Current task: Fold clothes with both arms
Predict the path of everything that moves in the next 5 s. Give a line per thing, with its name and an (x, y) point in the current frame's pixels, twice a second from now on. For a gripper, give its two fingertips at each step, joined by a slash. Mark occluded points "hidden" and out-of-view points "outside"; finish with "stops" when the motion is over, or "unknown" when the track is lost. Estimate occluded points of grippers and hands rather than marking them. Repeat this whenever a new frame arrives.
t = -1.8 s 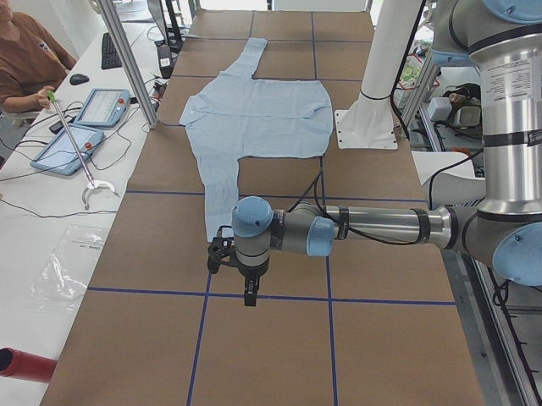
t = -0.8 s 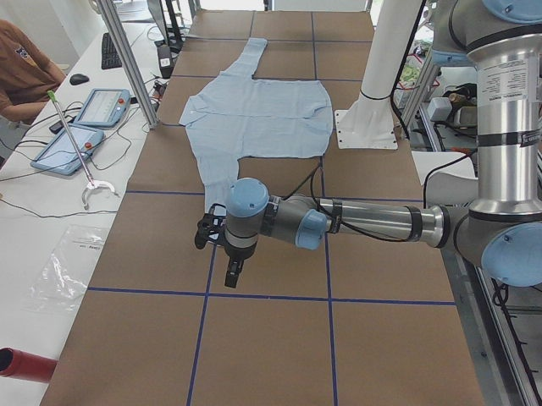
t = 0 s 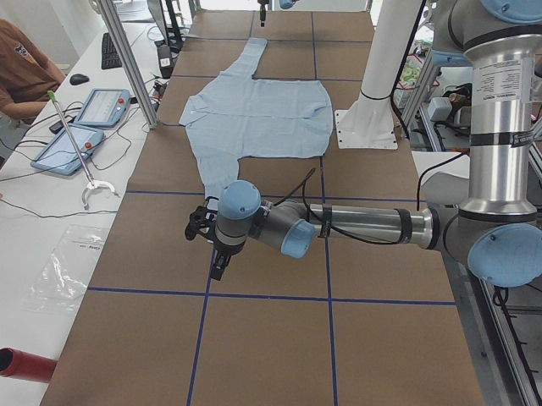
robot's left gripper: (218, 273)/(230, 246) (218, 271)/(230, 245) (217, 271)/(230, 244) (217, 270)/(229, 244) (215, 269)/(228, 243) (215, 269)/(228, 243) (216, 273)/(228, 246) (218, 281)/(230, 254) (219, 284)/(230, 256) (217, 284)/(229, 256) (206, 281)/(217, 253)
robot's right gripper: (264, 29)/(263, 22) (264, 38)/(262, 32) (264, 42)/(263, 36) (265, 43)/(264, 39) (264, 41)/(264, 41) (256, 37)/(256, 36) (235, 38)/(235, 37) (227, 56)/(227, 56) (233, 95)/(233, 95) (234, 133)/(233, 130) (239, 140)/(237, 131)

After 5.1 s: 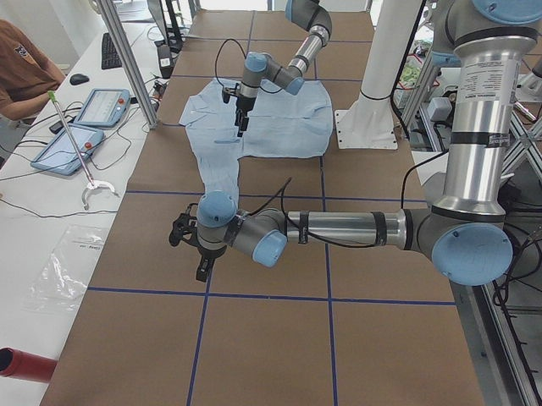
light blue shirt: (252, 129) (252, 129) (252, 129) (252, 129) (252, 129) (252, 129) (252, 129) (252, 126) (253, 123) (254, 118) (254, 116)
robot's left gripper: (205, 275)/(216, 248) (214, 253)/(222, 230) (218, 245)/(225, 226) (216, 246)/(222, 229) (217, 246)/(222, 234) (219, 242)/(220, 238) (221, 226)/(221, 226) (217, 173)/(217, 173) (221, 108)/(221, 108) (215, 75)/(215, 75) (221, 67)/(221, 67)
robot's right gripper: (240, 137)/(238, 127) (239, 108)/(238, 98) (236, 82)/(235, 73) (235, 78)/(234, 70) (235, 78)/(234, 69) (235, 78)/(234, 69) (236, 74)/(235, 66) (241, 64)/(240, 56) (246, 50)/(244, 42) (248, 40)/(247, 33) (248, 40)/(247, 33)

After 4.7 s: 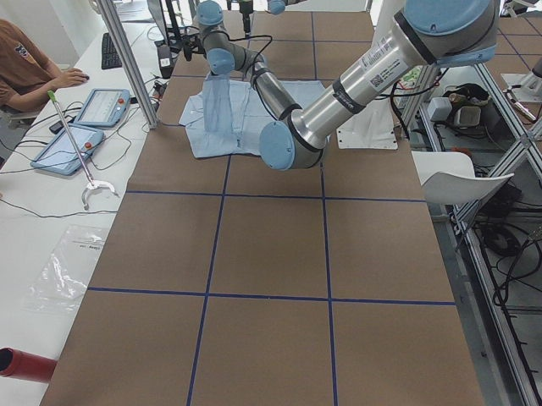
robot's left gripper: (215, 73)/(215, 73) (228, 65)/(228, 65) (229, 69)/(229, 69) (238, 82)/(238, 81) (248, 88)/(248, 79) (250, 97)/(250, 79) (254, 109)/(256, 90) (247, 112)/(250, 92) (235, 107)/(239, 88) (232, 104)/(234, 84) (233, 99)/(235, 78)
robot's right gripper: (248, 40)/(247, 32) (248, 41)/(247, 33) (248, 41)/(247, 34) (247, 42)/(246, 34) (246, 42)/(245, 34) (250, 45)/(250, 39) (263, 51)/(263, 44) stops

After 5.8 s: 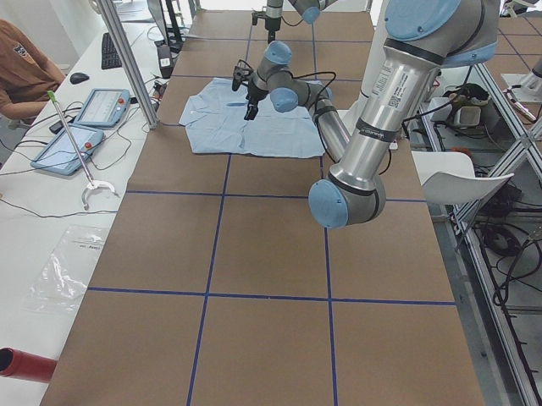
robot's left gripper: (245, 118)/(247, 99) (259, 127)/(260, 109) (268, 132)/(269, 114) (277, 127)/(278, 108) (277, 125)/(279, 107) (277, 125)/(279, 106) (277, 125)/(279, 106) (279, 130)/(281, 112) (299, 147)/(299, 130) (314, 153)/(312, 137) (316, 155)/(313, 141)
robot's right gripper: (270, 56)/(270, 49) (281, 66)/(281, 58) (297, 79)/(298, 70) (309, 85)/(310, 76) (313, 85)/(314, 77) (315, 85)/(315, 81) (317, 85)/(317, 84) (317, 83)/(317, 83) (316, 81)/(316, 81) stops

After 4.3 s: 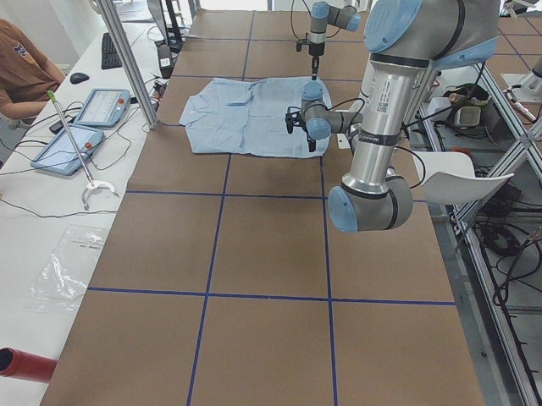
robot's left gripper: (310, 151)/(309, 135) (316, 154)/(313, 139) (316, 157)/(313, 144) (317, 157)/(314, 147) (318, 158)/(316, 149) (317, 151)/(317, 151) (317, 145)/(317, 145) (314, 145)/(314, 145) (312, 145)/(312, 145) (310, 143)/(310, 143) (308, 140)/(308, 140)
robot's right gripper: (315, 81)/(315, 81) (314, 80)/(314, 80) (313, 79)/(313, 79) (311, 78)/(311, 78) (311, 78)/(311, 78) (311, 78)/(311, 78) (306, 71)/(306, 71) (303, 67)/(303, 67) (301, 65)/(301, 65) (298, 62)/(298, 62) (294, 58)/(294, 58)

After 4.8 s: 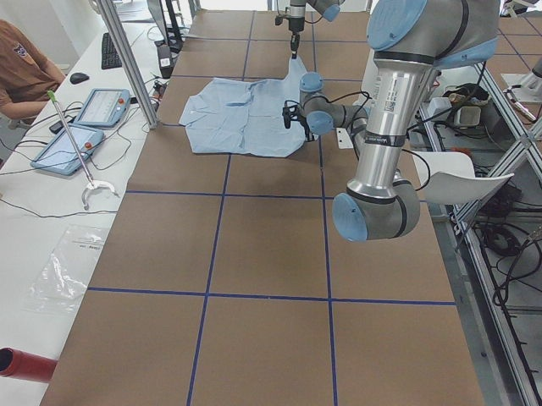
light blue shirt: (251, 115) (248, 115) (243, 115) (236, 114) (228, 113) (226, 113) stops
robot's left gripper: (308, 141)/(308, 141) (305, 138)/(305, 138) (284, 126)/(284, 126) (247, 123)/(247, 123) (219, 126)/(219, 126) (203, 131)/(203, 131) (198, 135)/(198, 135) (197, 138)/(197, 136) (199, 143)/(196, 125) stops
robot's right gripper: (295, 59)/(295, 59) (290, 57)/(290, 57) (273, 59)/(273, 59) (244, 58)/(244, 58) (228, 59)/(228, 59) (220, 63)/(220, 63) (217, 65)/(217, 64) (215, 67)/(216, 66) (220, 71)/(226, 65) (246, 76)/(250, 70) (257, 82)/(260, 76)

